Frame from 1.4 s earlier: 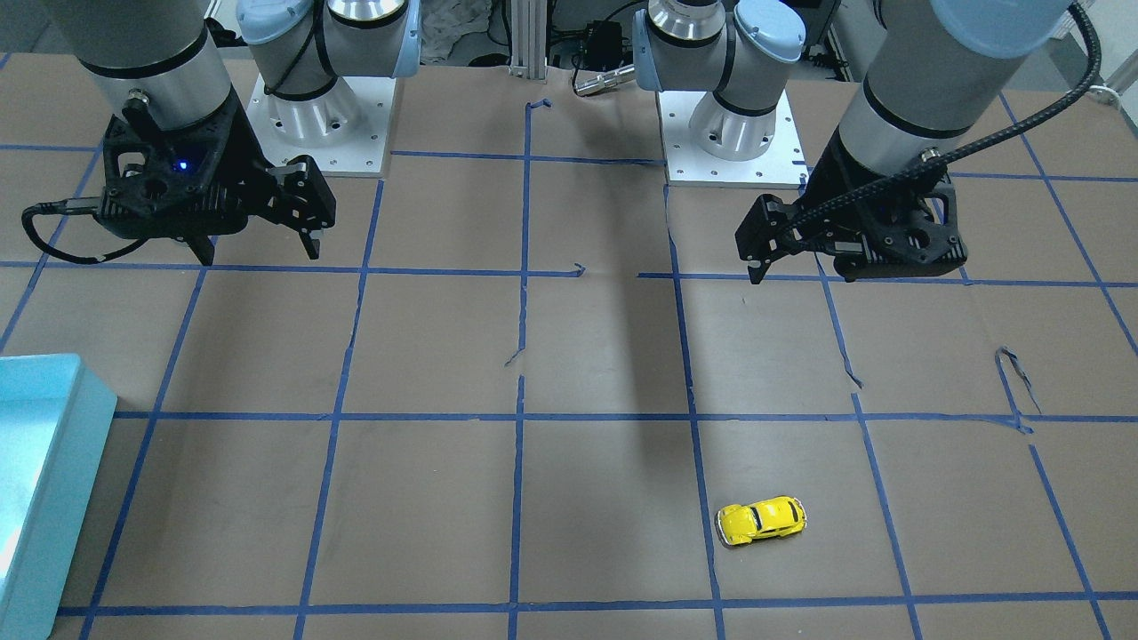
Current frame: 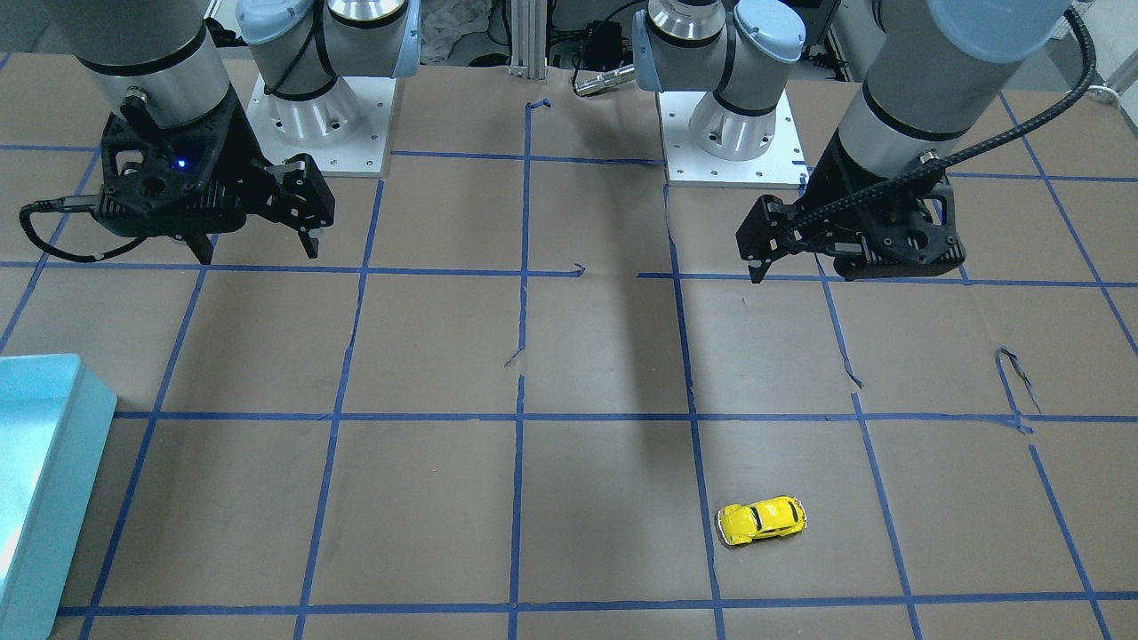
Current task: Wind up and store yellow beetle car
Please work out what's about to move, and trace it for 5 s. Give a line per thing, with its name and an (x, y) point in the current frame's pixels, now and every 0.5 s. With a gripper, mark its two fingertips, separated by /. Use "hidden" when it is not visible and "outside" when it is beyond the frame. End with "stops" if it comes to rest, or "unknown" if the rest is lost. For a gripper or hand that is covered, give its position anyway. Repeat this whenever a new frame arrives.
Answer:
yellow beetle toy car: (761, 521) (761, 521) (761, 521) (761, 521) (761, 521) (761, 521) (761, 521) (760, 519) (760, 518) (743, 514) (717, 508)
robot's left gripper: (839, 280)/(756, 283) (837, 291)/(755, 294) (840, 342)/(767, 364) (829, 406)/(784, 455) (774, 428)/(764, 493) (766, 475)/(775, 545) (782, 485)/(798, 556) (765, 484)/(785, 553) (753, 493)/(767, 544) (756, 506)/(766, 539) (705, 500)/(712, 533)

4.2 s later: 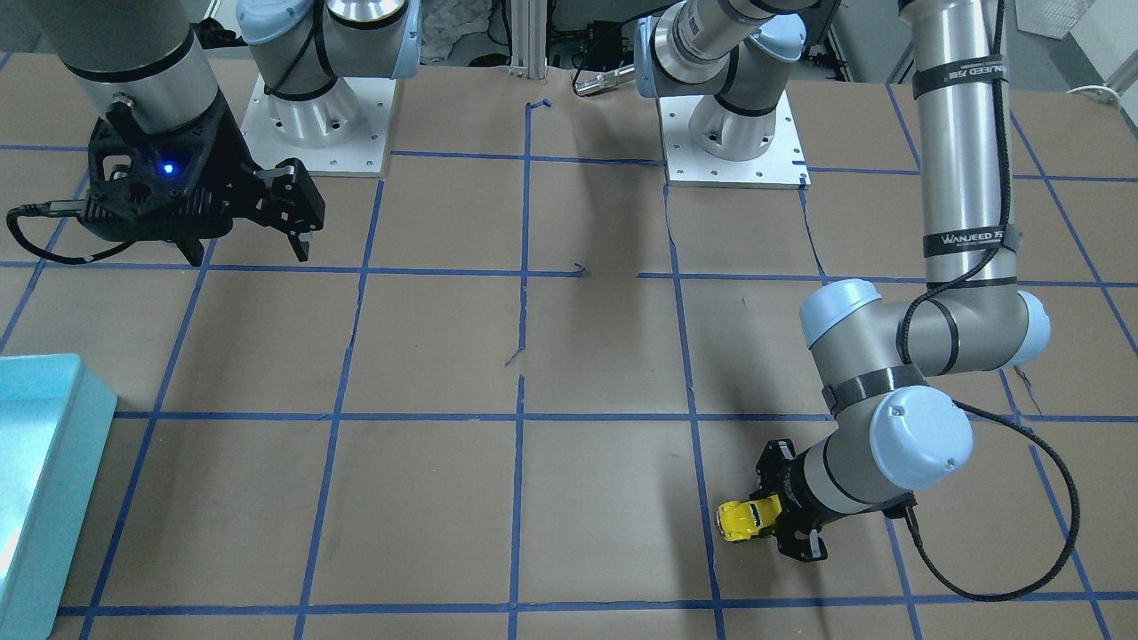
yellow beetle toy car: (759, 517) (733, 512) (706, 506) (684, 502) (700, 504) (716, 506) (736, 508) (766, 507) (795, 506) (822, 505) (849, 504)
robot's left gripper: (753, 499)/(765, 541) (747, 506)/(756, 540) (688, 495)/(692, 528) (680, 489)/(682, 521) (682, 490)/(682, 522) (708, 494)/(710, 526) (731, 498)/(735, 530) (759, 499)/(763, 531) (791, 496)/(793, 527) (812, 496)/(815, 527) (847, 494)/(850, 525)

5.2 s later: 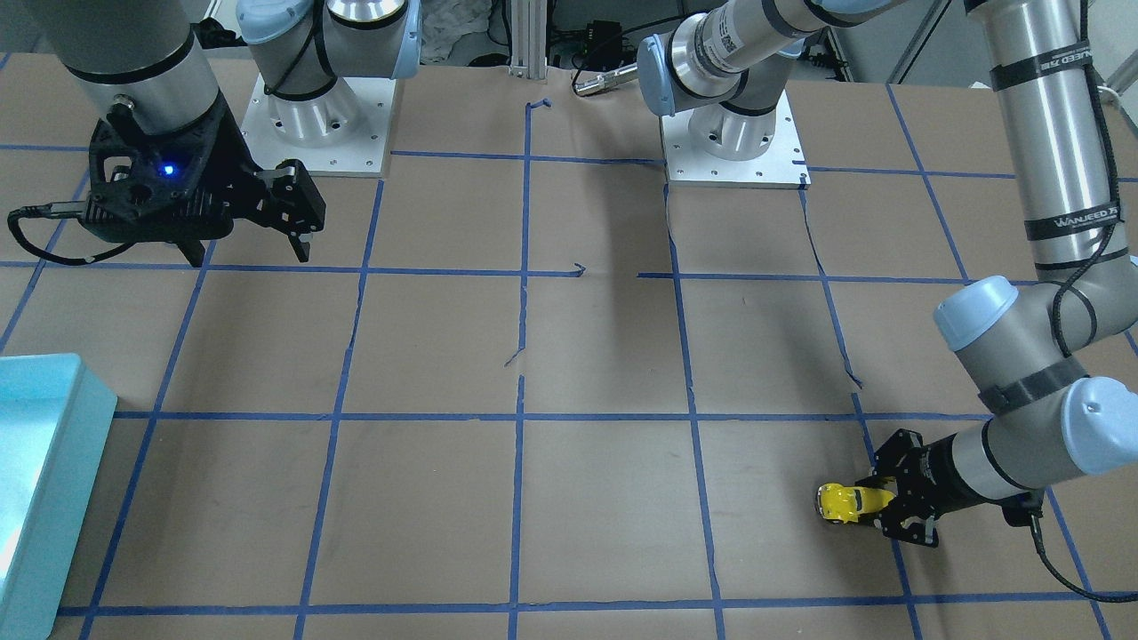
yellow beetle toy car: (861, 503) (818, 500) (682, 491) (536, 481) (437, 477) (427, 476) (422, 475) (421, 475) (421, 475) (421, 475) (387, 466)
robot's left gripper: (855, 494)/(859, 524) (860, 485)/(870, 534) (872, 474)/(878, 525) (908, 426)/(870, 478) (920, 355)/(842, 378) (900, 304)/(819, 319) (866, 294)/(781, 293) (840, 285)/(756, 279) (832, 278)/(750, 272) stops
robot's right gripper: (303, 255)/(206, 260) (303, 255)/(206, 260) (302, 255)/(206, 260) (302, 255)/(206, 260) (302, 255)/(206, 259) (303, 256)/(206, 261) (323, 285)/(227, 296) (392, 392)/(310, 437) (426, 428)/(391, 495) (428, 427)/(413, 493) (435, 440)/(427, 488)

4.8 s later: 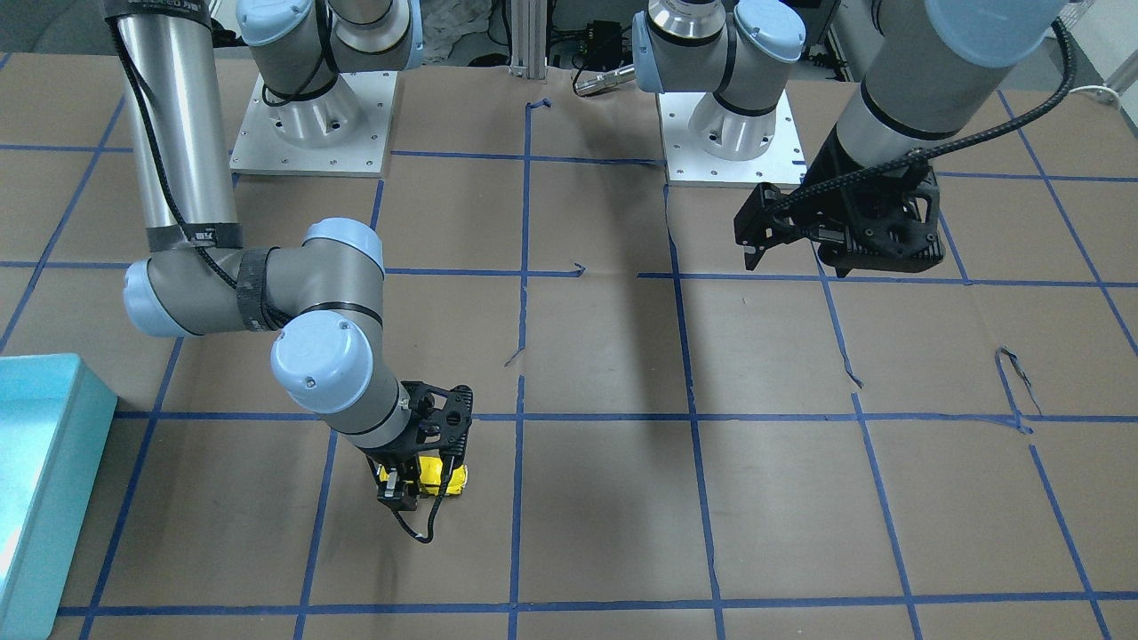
yellow beetle toy car: (421, 475) (345, 454) (268, 434) (192, 419) (123, 445) (54, 472) (0, 493) stops
robot's right gripper: (433, 435)/(423, 491) (433, 445)/(427, 477) (374, 421)/(359, 454) (194, 398)/(163, 431) outside outside outside outside outside (176, 360)/(87, 422) (312, 312)/(211, 331)

